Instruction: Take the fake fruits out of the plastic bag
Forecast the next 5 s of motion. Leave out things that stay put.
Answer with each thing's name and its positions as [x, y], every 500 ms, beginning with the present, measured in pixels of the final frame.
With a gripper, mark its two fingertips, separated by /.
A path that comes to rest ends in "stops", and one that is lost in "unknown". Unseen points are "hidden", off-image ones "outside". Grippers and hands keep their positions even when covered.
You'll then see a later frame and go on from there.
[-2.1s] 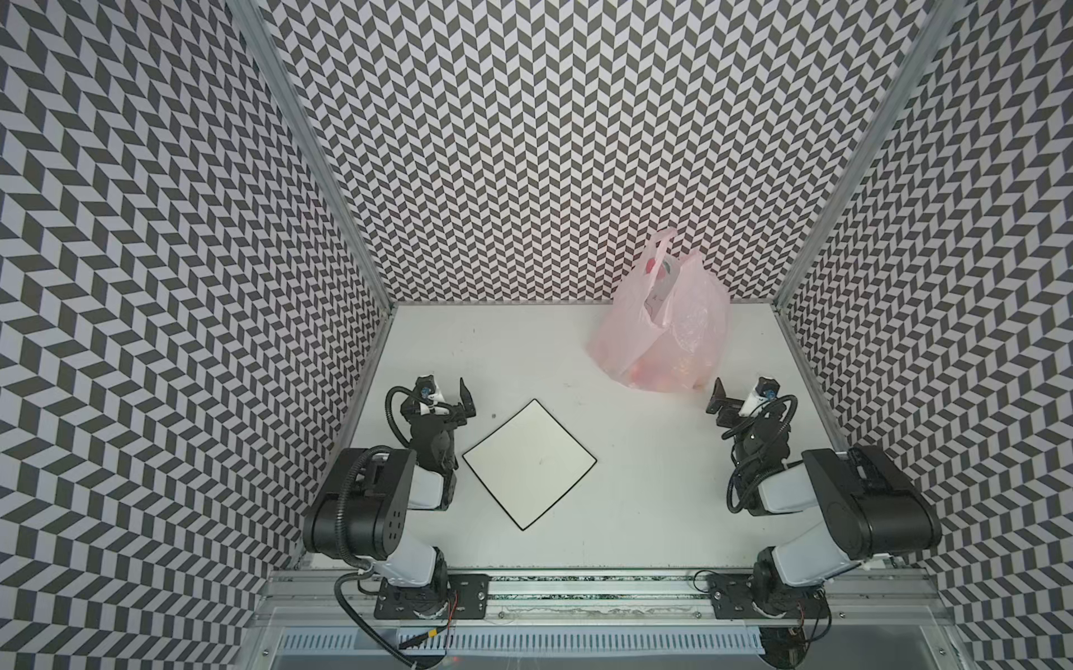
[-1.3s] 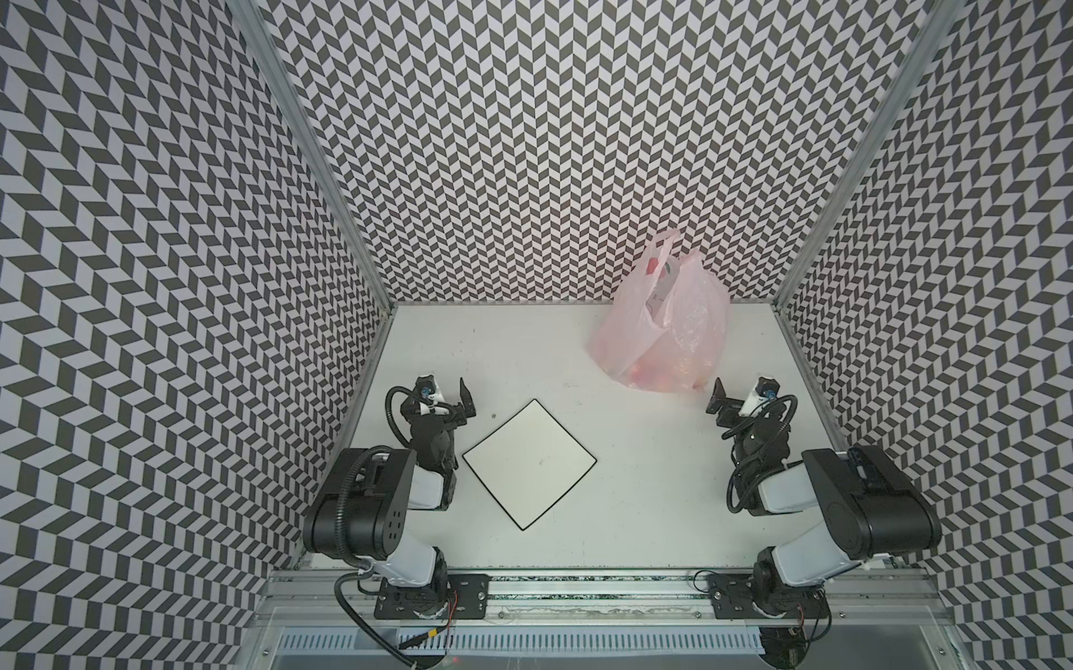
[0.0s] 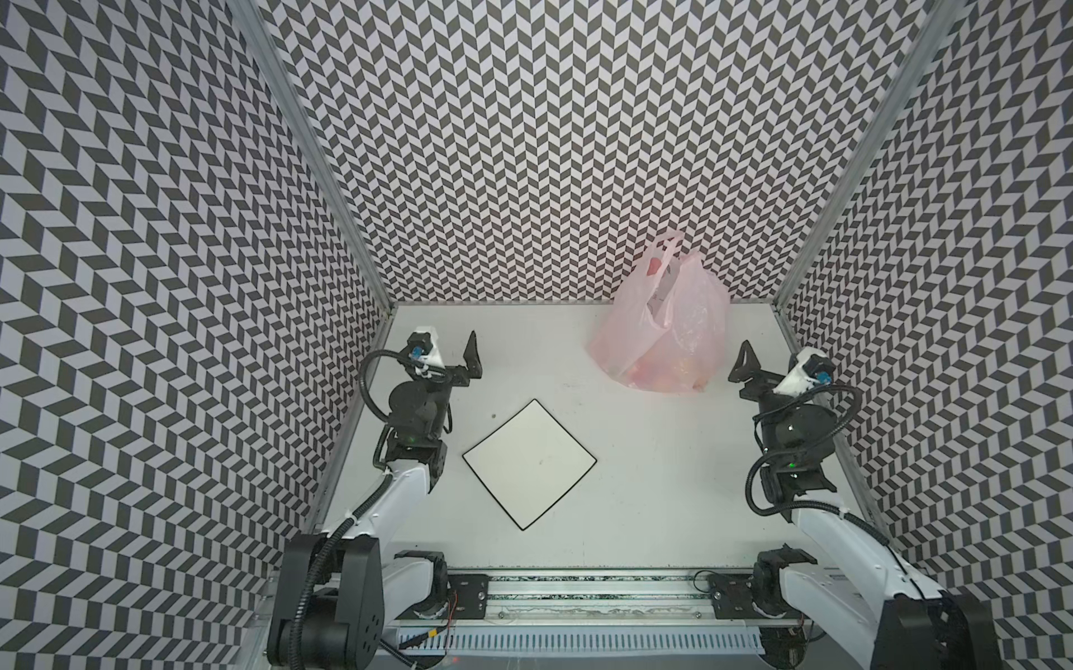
pink plastic bag: [661, 322] [661, 322] [661, 322] [661, 328] [655, 345] [651, 351] stops
left gripper: [419, 332]/[473, 330] [530, 323]/[568, 320] [543, 330]/[575, 322] [543, 312]/[580, 308] [558, 318]/[588, 317] [552, 321]/[578, 334] [557, 333]/[572, 355] [584, 355]/[586, 371] [591, 350]/[593, 356] [591, 346]/[593, 349] [588, 343]/[590, 347]
right gripper: [746, 340]/[798, 348] [642, 305]/[681, 295] [637, 286]/[664, 283] [610, 332]/[630, 327] [580, 363]/[595, 357] [574, 377]/[585, 373] [574, 386]/[584, 380] [576, 387]/[589, 381] [636, 345]/[671, 339] [648, 337]/[675, 332] [645, 343]/[656, 339]

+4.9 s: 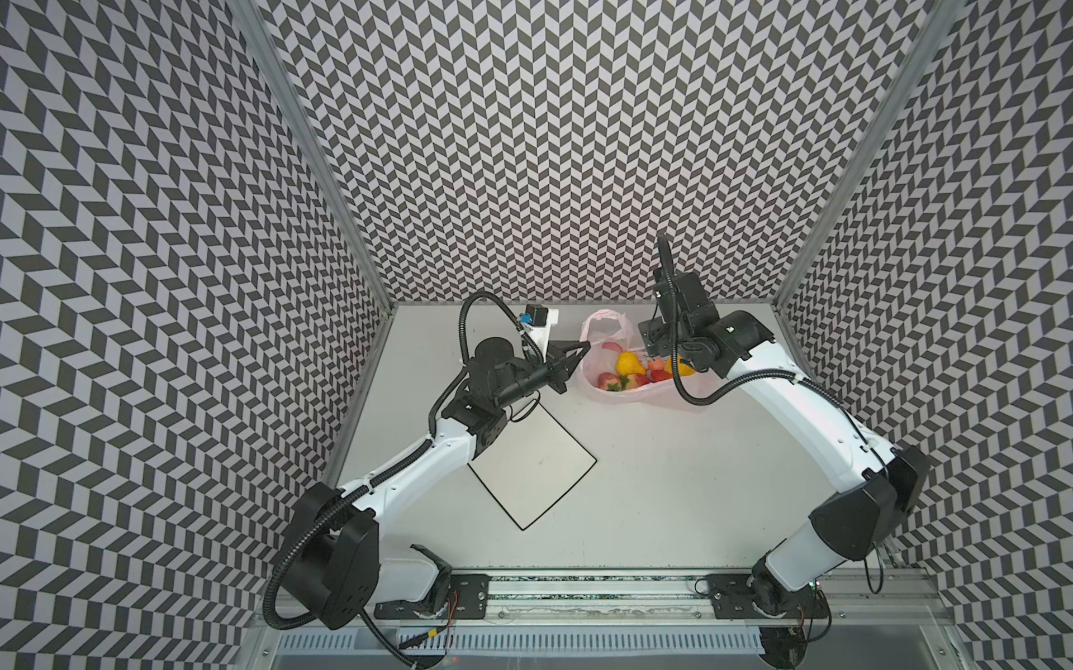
pink plastic bag: [649, 358] [649, 358] [642, 348] [637, 327] [644, 371] [645, 401] [648, 407] stops
red-yellow fake strawberry: [634, 380] [634, 380] hidden hidden [637, 384] [631, 405] stops
red fake strawberry: [610, 382] [610, 382] hidden hidden [607, 384] [611, 409] stops
yellow fake lemon: [629, 363] [629, 363] [629, 363] hidden [621, 378] [622, 390] hidden hidden hidden [621, 386] [620, 387]
orange-red fake fruit: [659, 370] [655, 372] [657, 362] hidden [661, 376] [661, 406] stops
left gripper: [588, 343]/[590, 347] [588, 343]/[590, 347] [582, 317]/[583, 320] [585, 263]/[589, 266] [587, 346]/[591, 349] [593, 397]/[599, 399] [607, 408]/[614, 404] [617, 406]/[627, 401] [613, 396]/[621, 394] [592, 381]/[597, 385] [597, 373]/[600, 376]
right gripper: [644, 340]/[655, 337] [652, 355]/[659, 348] [659, 333]/[664, 330] [684, 264]/[690, 262] [702, 333]/[709, 331] [698, 379]/[705, 378] [691, 381]/[698, 380] [692, 381]/[698, 379] [698, 388]/[705, 386] [724, 390]/[744, 392] [742, 367]/[788, 375]

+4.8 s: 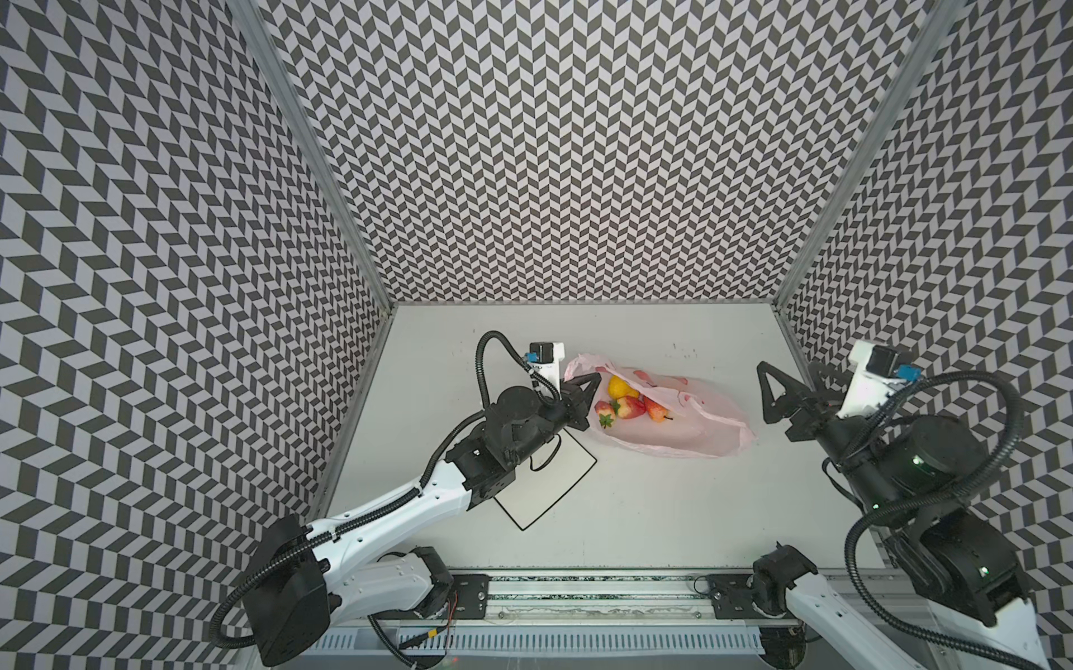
pink plastic bag: [655, 409] [653, 408] [650, 408] [647, 407] [644, 411] [640, 415] [639, 417] [634, 415] [629, 412] stops
orange-red fake fruit: [657, 409] hidden hidden hidden hidden hidden hidden hidden hidden hidden [630, 394]
left gripper: [597, 374]/[600, 377] [596, 372]/[600, 376] [596, 371]/[599, 375] [595, 370]/[599, 374] [589, 390]/[592, 393] [583, 409]/[586, 413] [585, 427]/[587, 432] [582, 429]/[583, 434] [573, 420]/[577, 424] [570, 406]/[573, 410] [567, 400]/[570, 404]
right gripper: [759, 363]/[808, 374] [708, 375]/[748, 379] [657, 386]/[688, 385] [605, 397]/[629, 390] [607, 404]/[628, 396] [608, 411]/[627, 401] [600, 405]/[615, 395] [597, 405]/[609, 392] [604, 405]/[617, 392] [605, 407]/[623, 395] [604, 411]/[625, 399]

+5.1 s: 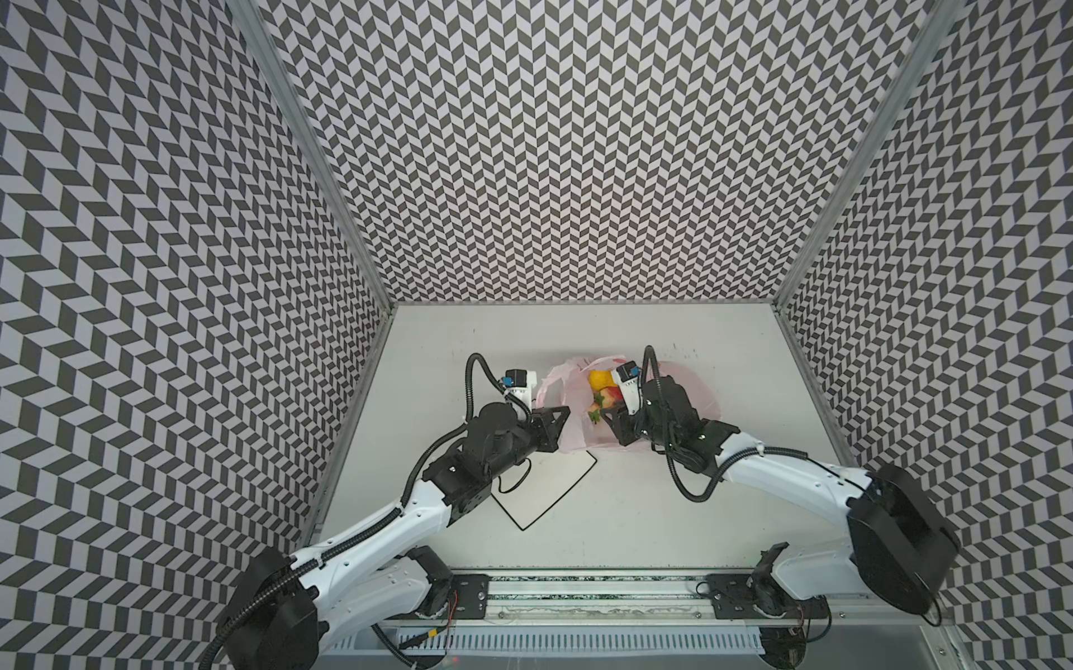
red-yellow fake strawberry: [610, 399] [612, 400] [615, 397] hidden hidden hidden hidden hidden [610, 392] [606, 403] [588, 429]
orange-red fake fruit: hidden hidden [637, 399] hidden hidden hidden hidden hidden hidden hidden [646, 374]
left gripper: [567, 407]/[570, 410] [563, 412]/[567, 415] [565, 412]/[567, 415] [564, 415]/[565, 419] [562, 418]/[564, 422] [566, 433]/[567, 438] [567, 441]/[570, 446] [564, 437]/[567, 440] [559, 419]/[561, 424] [557, 405]/[558, 410] [552, 383]/[554, 388]
right gripper: [602, 414]/[622, 400] [609, 422]/[620, 400] [607, 410]/[635, 400] [604, 414]/[624, 399] [601, 417]/[612, 398] [595, 407]/[609, 393] [589, 395]/[608, 387] [590, 391]/[607, 384] [601, 397]/[618, 388] [597, 408]/[616, 396] [581, 438]/[597, 420]

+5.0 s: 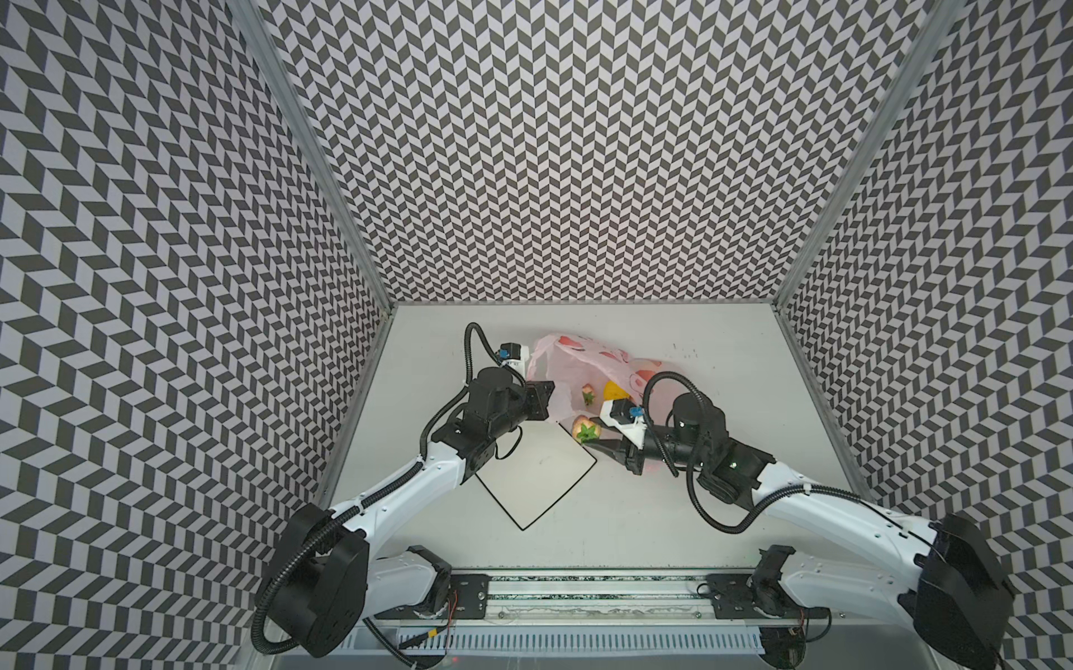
red-yellow fake strawberry: [587, 430] [552, 479] [552, 464] stops
left gripper: [552, 382]/[553, 387] [550, 380]/[552, 385] [550, 379]/[552, 384] [550, 379]/[552, 384] [550, 379]/[552, 384] [555, 391]/[558, 396] [561, 406]/[564, 411] [567, 417]/[568, 422] stops
right gripper: [580, 441]/[595, 422] [543, 487]/[560, 469] [545, 478]/[562, 459] [557, 468]/[581, 448] [595, 405]/[620, 400] [585, 408]/[604, 395] [579, 400]/[595, 386] [575, 394]/[590, 381] [572, 393]/[587, 380] [577, 382]/[592, 374] [572, 391]/[589, 381]

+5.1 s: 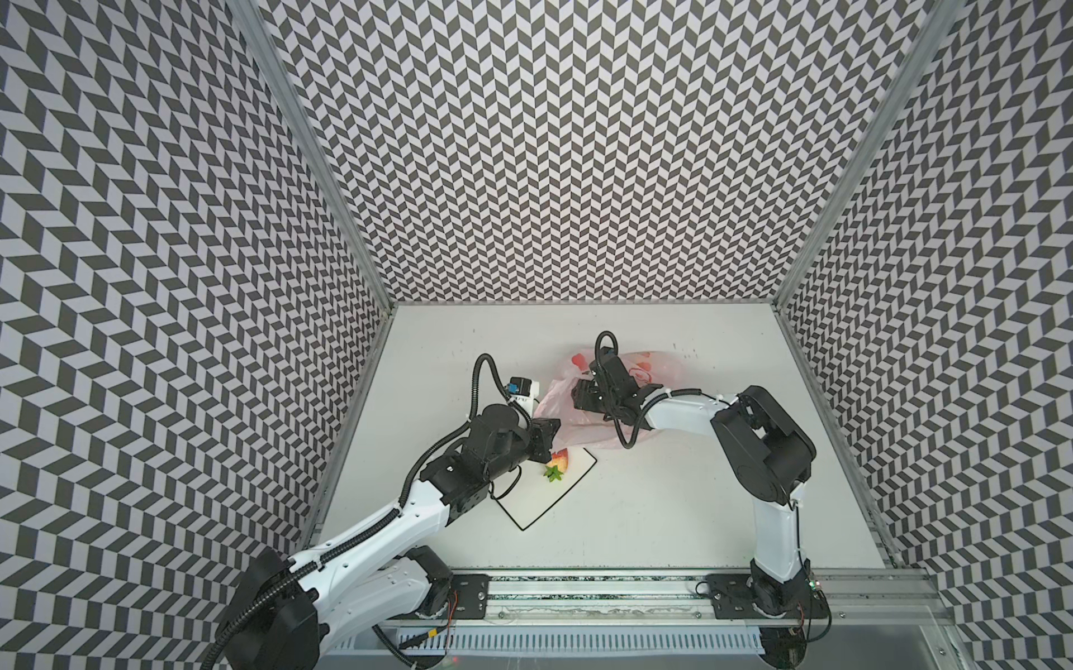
red fake strawberry: hidden hidden hidden [573, 429] [555, 468] [531, 479] stops
left gripper: [558, 419]/[562, 422] [558, 419]/[562, 422] [558, 414]/[562, 417] [555, 401]/[557, 405] [550, 393]/[552, 398] [547, 390]/[550, 395] [547, 390]/[550, 395] [547, 390]/[550, 395] [548, 389]/[550, 394] [549, 391]/[551, 396] [555, 395]/[558, 399]
right gripper: [572, 392]/[588, 382] [568, 394]/[583, 384] [580, 387]/[595, 380] [568, 424]/[584, 407] [546, 478]/[563, 457] [525, 489]/[543, 471] [520, 496]/[548, 471] [545, 464]/[570, 449] [583, 400]/[603, 389] [581, 419]/[593, 393] [587, 409]/[599, 387]

